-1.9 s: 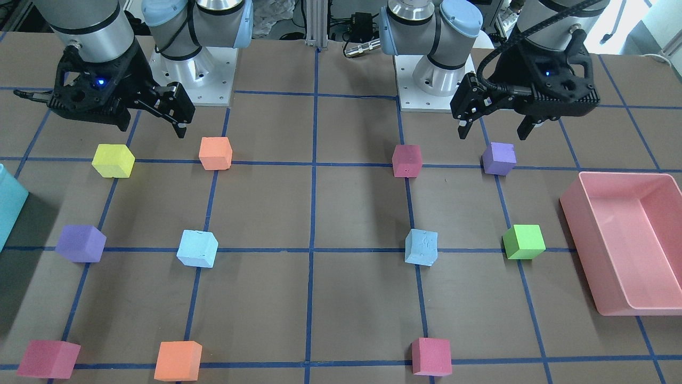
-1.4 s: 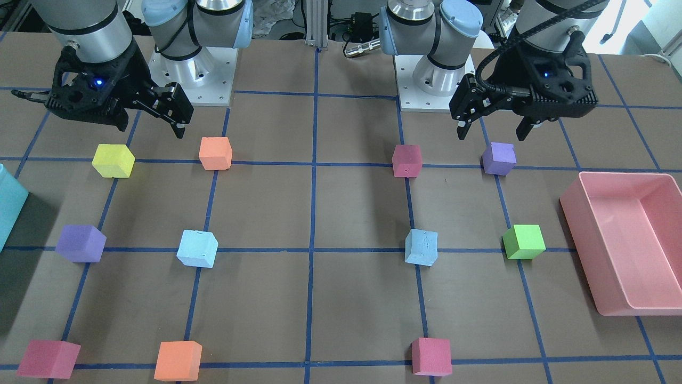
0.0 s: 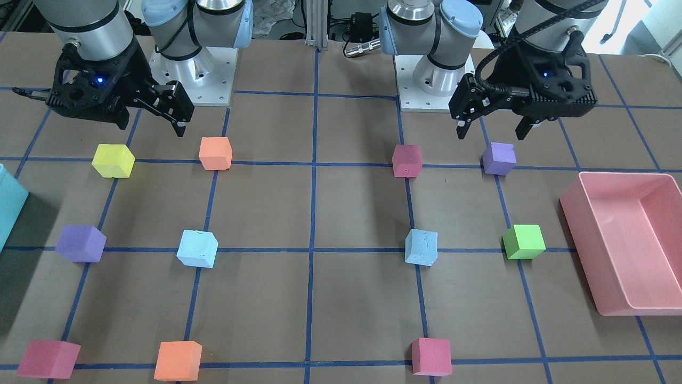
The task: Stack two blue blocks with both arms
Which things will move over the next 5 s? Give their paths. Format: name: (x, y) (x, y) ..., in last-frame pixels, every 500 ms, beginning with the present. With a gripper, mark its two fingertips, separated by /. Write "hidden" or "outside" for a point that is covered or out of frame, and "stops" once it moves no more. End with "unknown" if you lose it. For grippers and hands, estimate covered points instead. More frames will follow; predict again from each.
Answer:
light blue block: (197, 249) (197, 249) (197, 249) (197, 249) (197, 249) (197, 249) (197, 250) (197, 252) (197, 255) (233, 265) (284, 278)
robot's left gripper: (516, 136)/(462, 136) (516, 136)/(462, 135) (516, 136)/(462, 135) (516, 136)/(462, 135) (515, 135)/(461, 135) (515, 136)/(461, 135) (510, 136)/(457, 135) (506, 139)/(454, 138) (499, 140)/(449, 139) (491, 165)/(442, 163) (475, 208)/(431, 206)
robot's right gripper: (181, 133)/(128, 126) (181, 133)/(129, 126) (181, 133)/(129, 126) (181, 133)/(129, 126) (184, 136)/(132, 129) (193, 205)/(145, 199) (206, 239)/(163, 234) (215, 242)/(176, 237) (212, 247)/(185, 243) (245, 265)/(219, 262) (304, 273)/(280, 269)

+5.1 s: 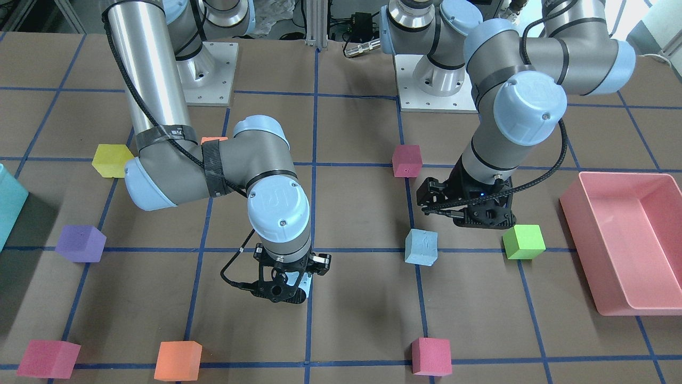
light blue block: (296, 281) (305, 263) (309, 254) stops
light blue block: (421, 246) (421, 246) (421, 246) (418, 247) (411, 249) (405, 251) hidden hidden hidden (308, 243) (308, 244)
robot's left gripper: (472, 213)/(428, 211) (458, 233)/(417, 231) (450, 242)/(411, 240) (442, 243)/(404, 240) (433, 247)/(411, 246) (415, 248)/(395, 247) (359, 242)/(338, 241) (328, 247)/(308, 245) (320, 244)/(300, 241) (327, 245)/(293, 242) (346, 241)/(300, 237)
robot's right gripper: (308, 272)/(284, 267) (320, 257)/(298, 254) (321, 249)/(299, 246) (327, 246)/(289, 240) (298, 246)/(255, 240) (227, 218)/(177, 211) (196, 159)/(140, 152) (198, 152)/(142, 146) (192, 154)/(136, 148) (178, 153)/(122, 147) (181, 148)/(127, 141)

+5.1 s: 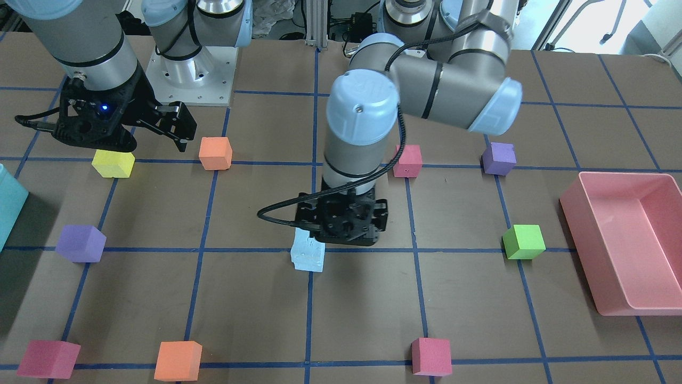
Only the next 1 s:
robot's left gripper: (362, 237)/(315, 234) (476, 196)/(423, 190) (500, 143)/(444, 137)

